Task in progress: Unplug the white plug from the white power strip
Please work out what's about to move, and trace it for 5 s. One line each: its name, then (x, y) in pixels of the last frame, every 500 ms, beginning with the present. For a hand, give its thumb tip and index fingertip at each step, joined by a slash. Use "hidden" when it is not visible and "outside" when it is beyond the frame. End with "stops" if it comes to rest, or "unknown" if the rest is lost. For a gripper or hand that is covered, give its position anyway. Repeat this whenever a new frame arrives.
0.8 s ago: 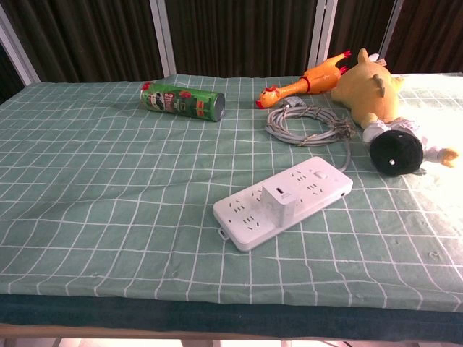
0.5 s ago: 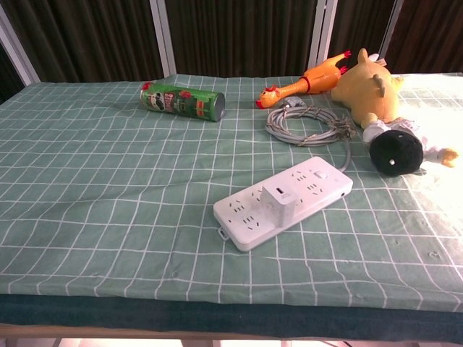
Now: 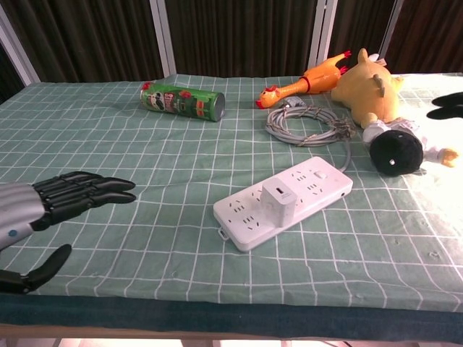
left robot hand: (69, 247)/(135, 198) (152, 242)/(209, 203) (194, 243)/(245, 211) (207, 245)/(253, 214) (212, 251)/(258, 221) (213, 253)/(259, 223) (216, 255)/(262, 225) stops
right robot hand: (462, 195)/(428, 116) (398, 223)/(339, 138) (363, 237)/(296, 152) (352, 241)/(287, 159) (326, 245)/(264, 167) (299, 244)/(250, 180) (287, 236)/(255, 193) (282, 231)/(260, 200) stops

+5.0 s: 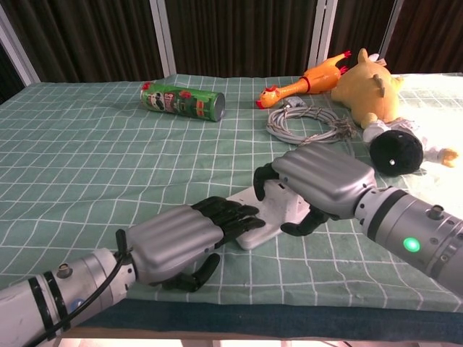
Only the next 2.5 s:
white plug adapter: (281, 202) (286, 189) (354, 172) (419, 204) (423, 222) (409, 225)
left robot hand: (216, 256)/(265, 223) (221, 253)/(268, 222) (211, 233)/(260, 201) (188, 223)/(235, 180) (151, 197)/(196, 143) outside
right robot hand: (281, 228)/(260, 199) (279, 218)/(268, 193) (349, 200)/(334, 176) (429, 225)/(387, 200) (462, 222)/(407, 168) outside

